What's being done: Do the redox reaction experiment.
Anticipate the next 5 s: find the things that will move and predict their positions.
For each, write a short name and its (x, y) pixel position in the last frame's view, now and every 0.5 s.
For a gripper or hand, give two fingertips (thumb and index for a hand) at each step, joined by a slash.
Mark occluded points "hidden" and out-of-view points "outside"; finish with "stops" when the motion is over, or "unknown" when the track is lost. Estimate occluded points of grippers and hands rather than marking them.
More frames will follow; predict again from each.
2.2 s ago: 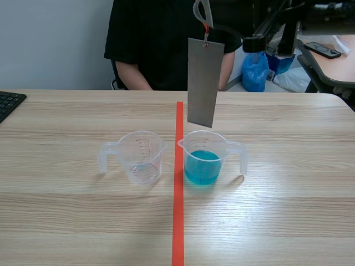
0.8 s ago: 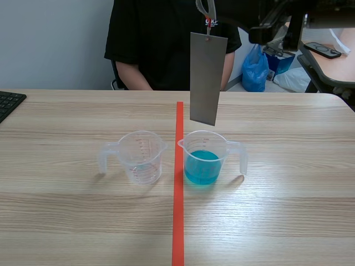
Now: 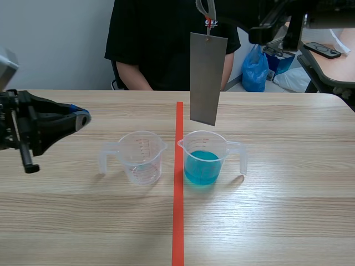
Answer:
metal plate with red clip: (206, 75) (206, 75) (206, 75) (206, 75) (205, 75) (206, 75) (206, 75) (205, 75) (202, 72) (190, 64) (153, 58)
robot's left gripper: (85, 114)/(85, 114) (124, 103)/(124, 103) (156, 106)/(156, 106) (172, 102)/(172, 102) (175, 102)/(175, 102) (175, 102)/(175, 102) (174, 102)/(174, 102) (88, 117)/(88, 117) outside outside outside
robot's right gripper: (204, 1)/(205, 0) (204, 1)/(205, 0) (204, 1)/(205, 0) (204, 1)/(205, 0) (204, 0)/outside (204, 0)/outside (204, 0)/outside outside outside outside outside

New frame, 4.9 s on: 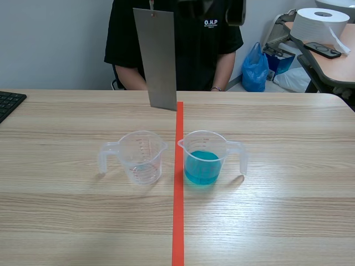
metal plate with red clip: (158, 57) (124, 71) (118, 83) (124, 102) (137, 125) (141, 140) (136, 148) (130, 156) (128, 159) stops
robot's right gripper: outside outside (98, 21)/(100, 20) (108, 49)/(109, 49) (122, 79)/(123, 78) (133, 95)/(134, 95) (126, 107)/(129, 104) (94, 143)/(123, 105) (98, 156)/(132, 118) (156, 161)/(193, 113) (210, 182)/(254, 129)

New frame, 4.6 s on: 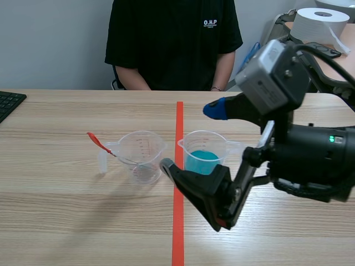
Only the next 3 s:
human hand: outside outside outside outside outside (173, 85)/(175, 92) (59, 104)/(45, 108)
robot's right gripper: (170, 165)/(208, 115) (217, 187)/(262, 130) (243, 177)/(289, 126) (243, 178)/(289, 127) (245, 183)/(290, 132) (246, 187)/(291, 134) (247, 189)/(291, 135)

